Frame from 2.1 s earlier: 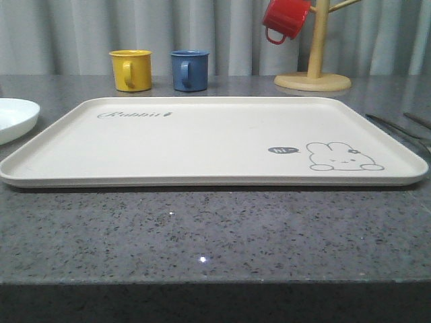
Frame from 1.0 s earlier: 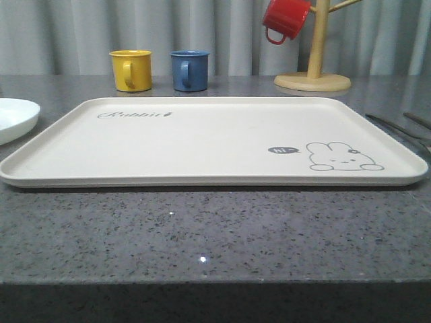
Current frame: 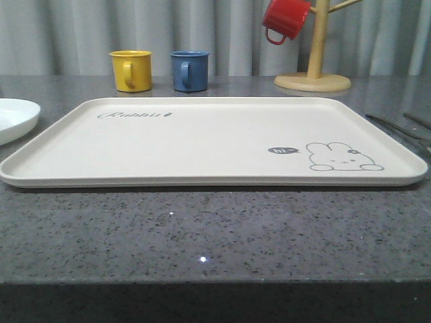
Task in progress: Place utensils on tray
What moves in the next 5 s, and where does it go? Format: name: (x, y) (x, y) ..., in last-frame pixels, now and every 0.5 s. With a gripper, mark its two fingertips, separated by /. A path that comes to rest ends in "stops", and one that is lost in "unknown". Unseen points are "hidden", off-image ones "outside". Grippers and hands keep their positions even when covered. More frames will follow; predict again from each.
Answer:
white round plate: (12, 120) (12, 120) (12, 120) (12, 120) (10, 119) (5, 117) (30, 41) (126, 97) (146, 120) (144, 130) (144, 130)
robot's left gripper: outside outside outside outside outside outside (50, 29)/(51, 30) (177, 77)/(178, 78) (176, 140)/(185, 151) (140, 31)/(154, 38) outside

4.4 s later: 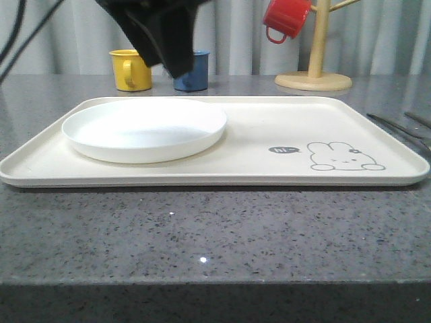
metal fork: (406, 132) (406, 132) (406, 132) (406, 132) (406, 132) (406, 132) (406, 132) (406, 132) (406, 130) (405, 96) (335, 114)
robot's left gripper: (163, 51)/(180, 62) outside outside outside outside stops
robot's right gripper: outside outside outside outside outside outside outside (414, 106)/outside (402, 133)/(424, 133) (418, 93)/(425, 93) (312, 75)/(318, 75)

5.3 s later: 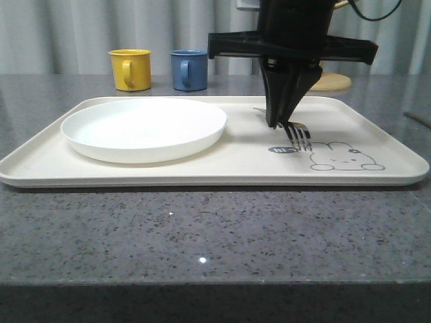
metal fork: (287, 127) (276, 142) stops
pair of metal chopsticks: (420, 121) (420, 121) (420, 121) (420, 121) (416, 119) (400, 109) (384, 99) (355, 115) (328, 141) (325, 144) (325, 144)
robot's right gripper: (277, 115)/(283, 116) (262, 124)/(279, 126) (299, 76)/(332, 78) outside outside outside outside (337, 114)/(350, 116) (323, 130)/(343, 134) (385, 77)/(419, 80) outside

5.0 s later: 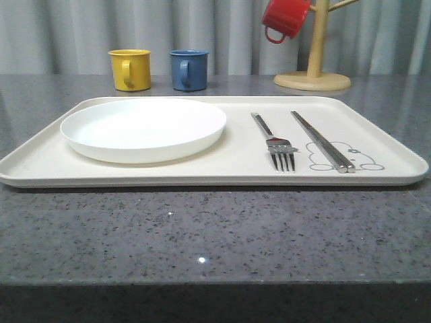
metal spoon: hidden hidden hidden (418, 52) (390, 104) (371, 142) stops
robot's right gripper: outside outside outside outside (374, 98)/(380, 98) (359, 132)/(366, 133) (359, 66)/(385, 70) outside outside outside outside

